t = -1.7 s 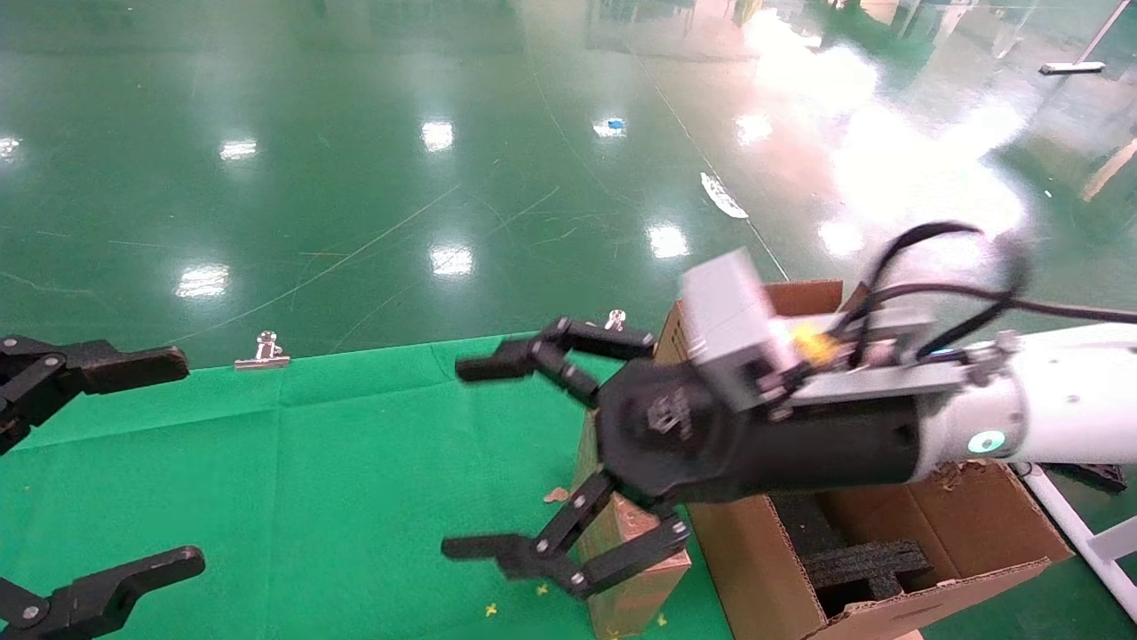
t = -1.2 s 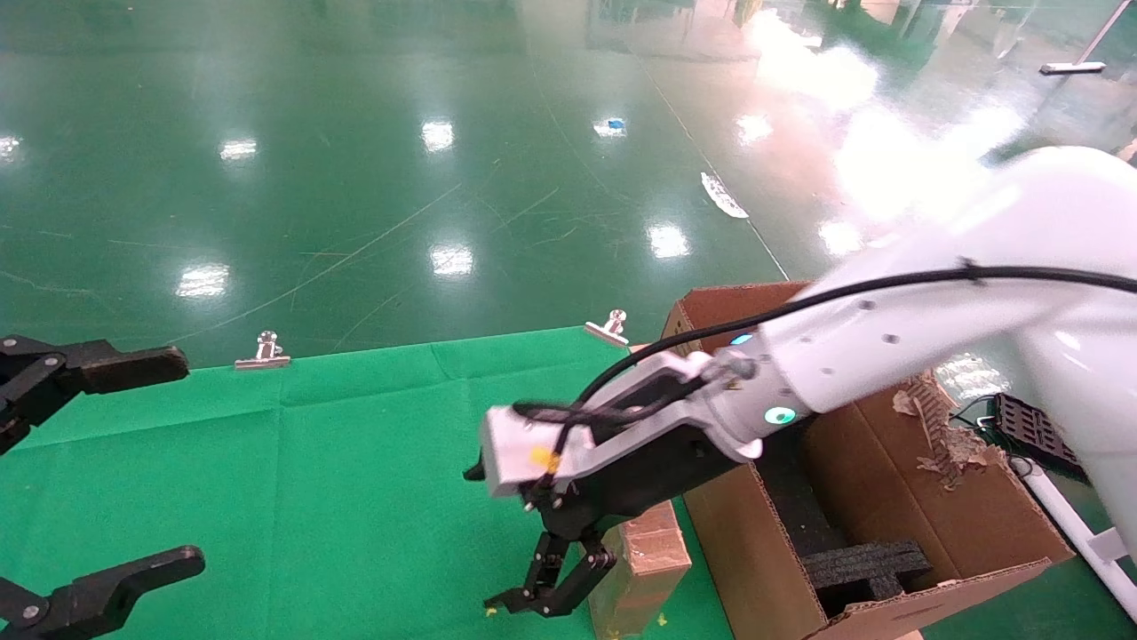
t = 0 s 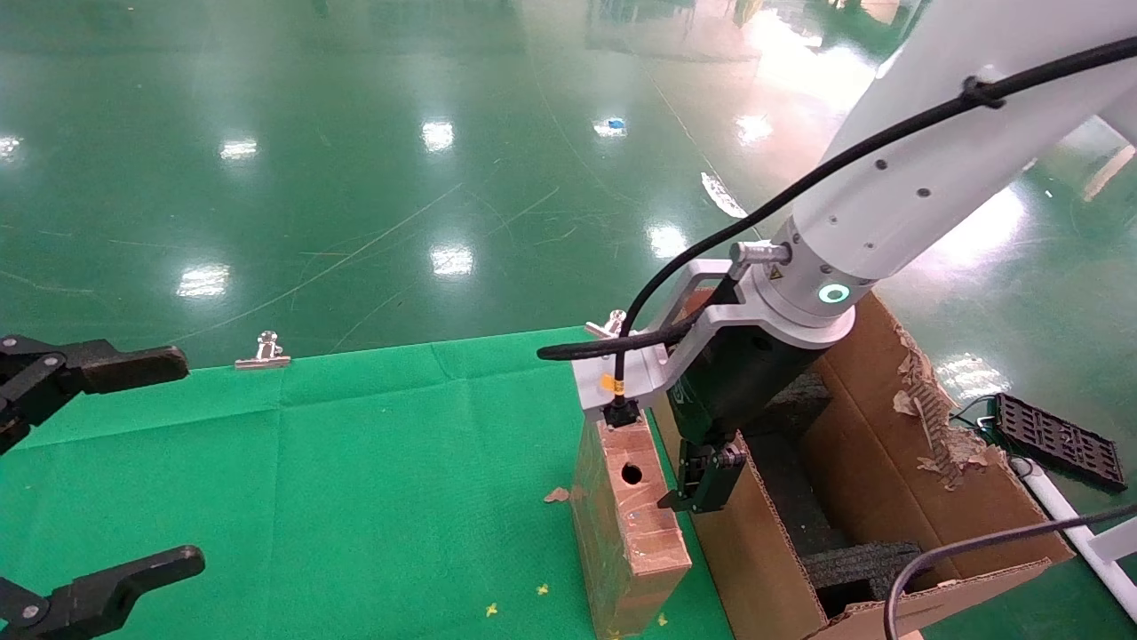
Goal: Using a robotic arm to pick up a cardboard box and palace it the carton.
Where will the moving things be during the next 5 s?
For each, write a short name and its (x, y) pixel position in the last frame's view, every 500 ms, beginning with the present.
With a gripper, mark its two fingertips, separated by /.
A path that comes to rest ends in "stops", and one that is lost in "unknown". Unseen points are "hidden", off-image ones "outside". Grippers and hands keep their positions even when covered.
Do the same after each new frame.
small taped cardboard box: (629, 516) (629, 516) (629, 516) (629, 516) (631, 516) (636, 514) (629, 492) (705, 142) (895, 279) (906, 421) (892, 442)
robot's left gripper: outside/(41, 450) outside/(41, 450) outside/(41, 450) outside/(41, 450) outside/(41, 450) (59, 635)/(52, 456) (87, 587)/(80, 480) (98, 544)/(96, 512) (99, 532)/(98, 522) (99, 544)/(96, 511) (87, 587)/(80, 480)
robot's right gripper: (658, 505)/(632, 422) (664, 486)/(651, 405) (627, 517)/(657, 448) (606, 522)/(655, 475) (610, 538)/(658, 489) (624, 551)/(662, 508) (620, 491)/(637, 470) (709, 238)/(720, 231) (878, 302)/(890, 298) (912, 413)/(925, 410) (911, 458)/(923, 456)

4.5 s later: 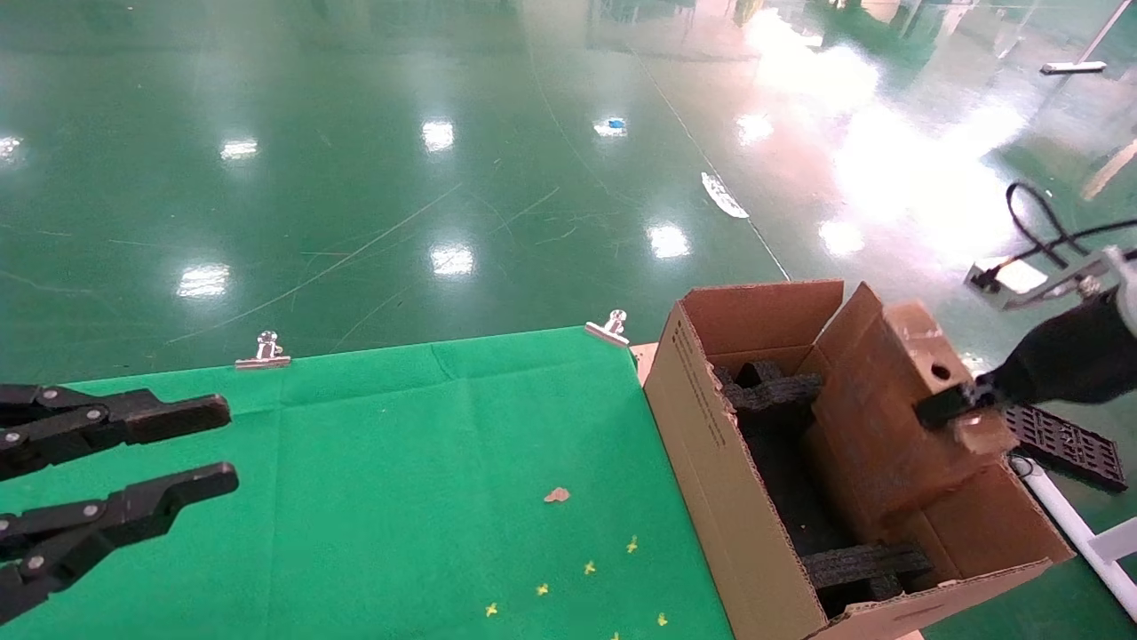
small taped cardboard box: (906, 421) (892, 442) (877, 457) (863, 460) (851, 465) (842, 472) (833, 479) stops
robot's left gripper: (99, 544)/(96, 511) (87, 587)/(80, 480) (60, 634)/(53, 457) outside/(41, 450) stops
robot's right gripper: (912, 413)/(925, 410) (911, 458)/(923, 456) (870, 475)/(881, 472) (856, 484)/(866, 481) (864, 483)/(878, 479) (854, 475)/(884, 465) (835, 377)/(882, 360) (838, 247)/(892, 218) (719, 263)/(760, 228) (599, 311)/(631, 265) (518, 368)/(542, 297)

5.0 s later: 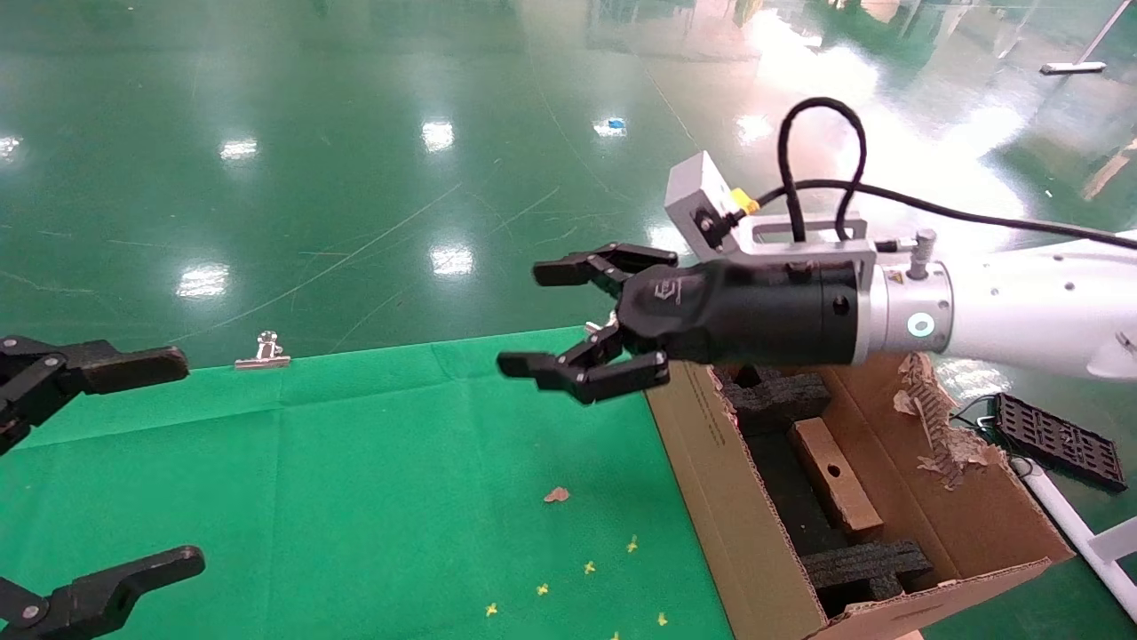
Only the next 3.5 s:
robot's right gripper: (518, 368)/(542, 297) (477, 471)/(488, 349) (474, 543)/(476, 387) (474, 526)/(478, 378) stops

